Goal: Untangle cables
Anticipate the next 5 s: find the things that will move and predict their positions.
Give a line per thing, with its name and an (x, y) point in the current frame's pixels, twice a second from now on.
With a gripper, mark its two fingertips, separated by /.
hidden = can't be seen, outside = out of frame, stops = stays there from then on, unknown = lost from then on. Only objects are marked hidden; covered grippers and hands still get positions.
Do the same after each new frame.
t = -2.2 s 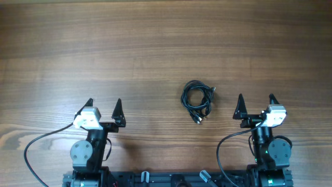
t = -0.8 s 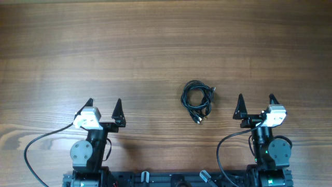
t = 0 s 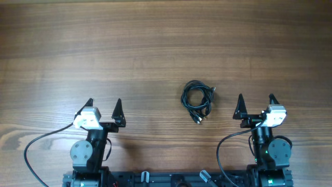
robot's left gripper: (92, 99)/(119, 99) (92, 99)/(119, 99) (92, 99)/(119, 99) (94, 98)/(121, 100) (94, 99)/(121, 101) (99, 91)/(125, 93) (123, 85)/(147, 88) (146, 91)/(168, 96) (161, 89)/(183, 96) (171, 89)/(193, 97) (168, 92)/(190, 99)

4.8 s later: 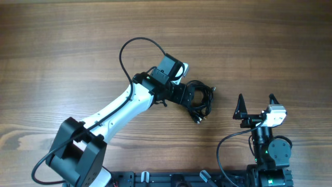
black cable bundle: (198, 100) (198, 100) (198, 100) (198, 100) (195, 101) (192, 103) (189, 90) (191, 81) (190, 83) (196, 85) (200, 85)
robot's left gripper: (171, 89)/(193, 97) (171, 95)/(192, 103) (170, 94)/(190, 102) (172, 96)/(189, 102) (177, 98)/(183, 100) (179, 98)/(179, 98) (176, 82)/(176, 82) (175, 72)/(175, 72) (176, 71)/(176, 71) (182, 62)/(182, 62) (195, 72)/(195, 72)
robot's right gripper: (240, 95)/(269, 95) (240, 95)/(269, 95) (240, 95)/(269, 95) (240, 95)/(269, 95) (240, 95)/(269, 95) (240, 95)/(269, 95) (240, 95)/(269, 95) (240, 95)/(269, 95) (237, 95)/(263, 93) (233, 95)/(259, 91) (215, 81)/(235, 76)

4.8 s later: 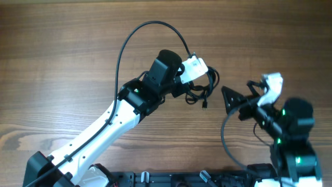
black cable bundle: (200, 86) (200, 83) (200, 80) (198, 71) (194, 58) (200, 61) (201, 62) (202, 63) (205, 64) (205, 63) (194, 59)
robot's left gripper: (191, 69)/(191, 69) (192, 69)/(192, 70) (190, 67)/(190, 67) (187, 63)/(187, 63) (177, 55)/(177, 55) (185, 60)/(185, 60) (185, 60)/(185, 60) (187, 61)/(187, 61) (189, 62)/(190, 62) (194, 63)/(194, 63) (183, 57)/(183, 57)
robot's right gripper: (222, 86)/(246, 81) (213, 73)/(230, 73) (210, 82)/(224, 84) (209, 88)/(222, 91) (209, 89)/(219, 91) (211, 81)/(221, 81) (210, 79)/(212, 79) (205, 81)/(205, 80) (203, 79)/(203, 79) (202, 79)/(202, 78) (206, 73)/(212, 74)

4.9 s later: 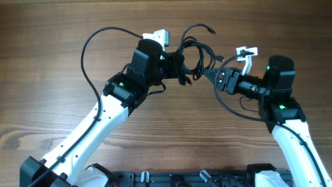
black cable bundle: (194, 59) (195, 59) (195, 59) (197, 59) (197, 59) (193, 61) (183, 57) (186, 60) (192, 60) (194, 58) (192, 56)
robot's left gripper: (183, 57)/(183, 57) (183, 57)/(183, 57) (184, 58)/(184, 58) (185, 58)/(185, 58) (186, 58)/(186, 58) (181, 59)/(181, 59) (172, 56)/(172, 56) (176, 60)/(176, 60) (180, 58)/(180, 58) (184, 57)/(184, 57) (189, 62)/(189, 62)
robot's right gripper: (205, 72)/(211, 73) (200, 76)/(207, 77) (192, 79)/(201, 78) (196, 77)/(201, 76) (195, 80)/(197, 79) (187, 87)/(194, 78) (189, 81)/(205, 74) (193, 73)/(210, 74) (190, 78)/(204, 78) (184, 82)/(196, 76) (183, 79)/(196, 72)

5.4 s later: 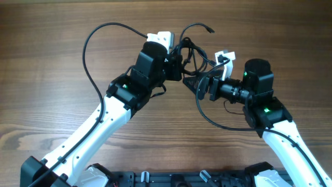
black cable bundle: (190, 55) (191, 54) (192, 53) (183, 58) (173, 64) (190, 61) (175, 71) (183, 75) (186, 65) (187, 67) (186, 74)
robot's left gripper: (181, 57)/(181, 57) (180, 56)/(180, 56) (185, 53)/(185, 53) (167, 57)/(167, 57) (160, 57)/(160, 57) (184, 50)/(184, 51) (160, 55)/(160, 55) (165, 61)/(166, 61) (177, 54)/(177, 54) (180, 49)/(180, 49) (174, 61)/(174, 61)
robot's right gripper: (184, 81)/(197, 76) (192, 81)/(208, 80) (195, 80)/(202, 80) (198, 81)/(198, 81) (197, 83)/(198, 83) (205, 90)/(205, 90) (205, 95)/(206, 95) (216, 89)/(216, 89) (216, 75)/(216, 75) (207, 81)/(207, 81) (217, 90)/(217, 90)

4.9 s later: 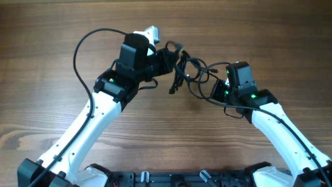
black cable bundle: (188, 72) (179, 83) (174, 88) (181, 90) (189, 93) (193, 96) (189, 98) (185, 95) (181, 95) (176, 96) (175, 101)
robot's left gripper: (177, 55)/(177, 55) (163, 73)/(163, 73) (160, 76)/(160, 76) (162, 74)/(162, 75) (175, 77)/(175, 77) (183, 83)/(183, 83) (181, 81)/(181, 81) (175, 74)/(189, 91) (153, 62)/(168, 73) (143, 50)/(160, 59) (140, 61)/(156, 69)
robot's right gripper: (215, 90)/(216, 90) (215, 83)/(222, 87) (208, 79)/(229, 89) (188, 82)/(208, 78) (181, 82)/(196, 67) (182, 82)/(192, 69) (186, 78)/(186, 77) (187, 76)/(187, 76) (185, 73)/(185, 72) (180, 83)/(180, 82) (180, 90)/(180, 89)

